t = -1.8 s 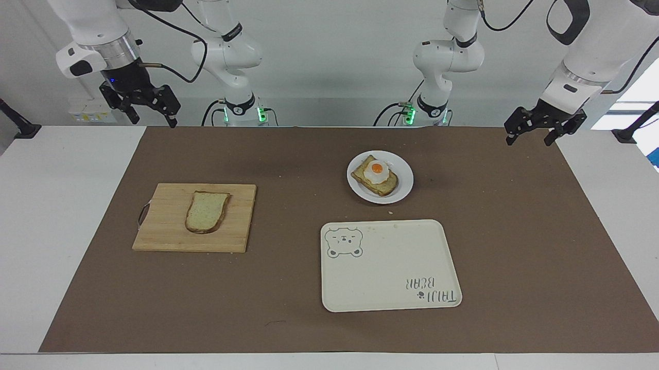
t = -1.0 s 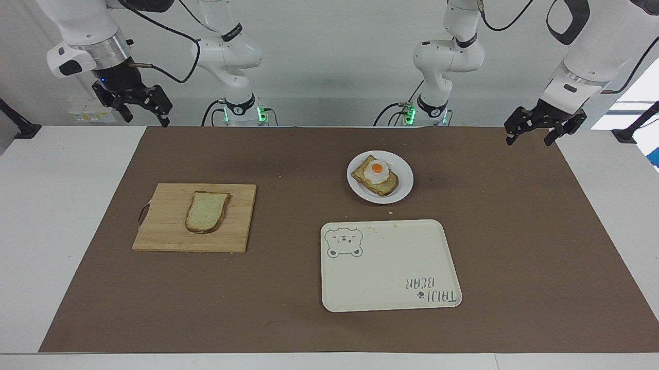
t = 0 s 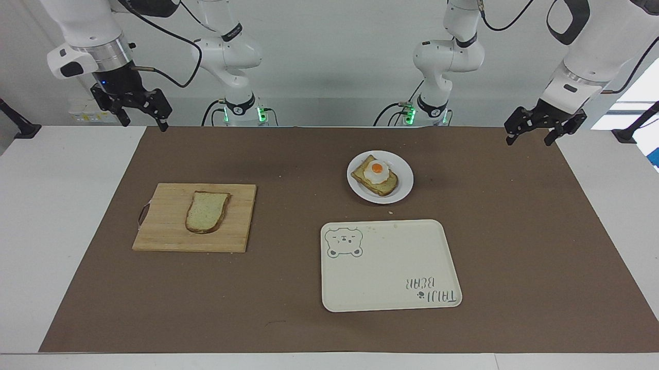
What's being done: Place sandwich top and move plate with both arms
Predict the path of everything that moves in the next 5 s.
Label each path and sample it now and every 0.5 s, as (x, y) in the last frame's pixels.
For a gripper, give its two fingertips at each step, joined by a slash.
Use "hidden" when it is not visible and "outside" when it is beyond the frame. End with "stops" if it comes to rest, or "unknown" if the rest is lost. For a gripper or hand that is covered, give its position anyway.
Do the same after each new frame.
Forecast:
plain bread slice: (207, 212) (207, 212) (207, 212) (207, 212) (207, 212) (207, 212) (207, 212) (210, 212) (226, 200) (317, 181) (366, 176)
robot's right gripper: (128, 124)/(164, 129) (137, 168)/(172, 170) (158, 214)/(189, 214) (175, 217)/(201, 215) (179, 218)/(199, 217) (182, 219)/(199, 217) (189, 219)/(193, 218) (193, 218)/(195, 218) (223, 199)/(225, 199) (309, 184)/(311, 183) (361, 183)/(363, 182)

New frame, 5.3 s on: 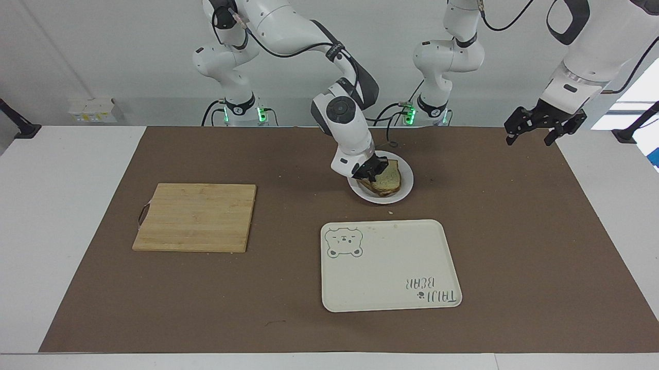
robot's left gripper: (511, 142)/(546, 143) (511, 142)/(546, 143) (511, 142)/(546, 143) (511, 142)/(546, 143) (493, 141)/(527, 144) (455, 158)/(481, 165) (425, 169)/(444, 179) (406, 171)/(422, 180) (399, 173)/(405, 176) (392, 173)/(394, 174) (408, 181)/(410, 181)
robot's right gripper: (371, 180)/(373, 179) (369, 180)/(371, 180) (357, 187)/(376, 179) (296, 194)/(326, 187) (235, 196)/(269, 193) (177, 156)/(213, 159) (137, 127)/(173, 133) (142, 127)/(177, 132) (141, 128)/(177, 132) (141, 128)/(177, 132) (147, 129)/(184, 132)

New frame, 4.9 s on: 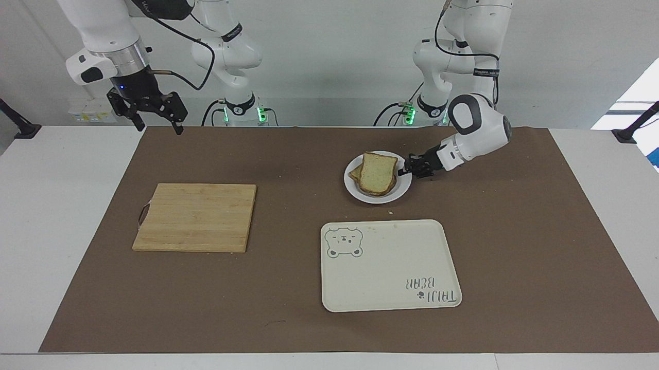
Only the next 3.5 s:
plain bread slice: (377, 174) (389, 186) (394, 231) (390, 261) (389, 267) stops
white round plate: (378, 177) (390, 189) (395, 234) (391, 264) (389, 270) stops
toast with fried egg: (372, 176) (383, 188) (387, 233) (382, 262) (381, 267) stops
robot's left gripper: (403, 177)/(405, 178) (423, 199)/(425, 199) (420, 227)/(422, 227) (413, 254)/(416, 254) (444, 248)/(459, 250) (481, 221)/(509, 222) (504, 171)/(538, 172) (504, 155)/(539, 156)

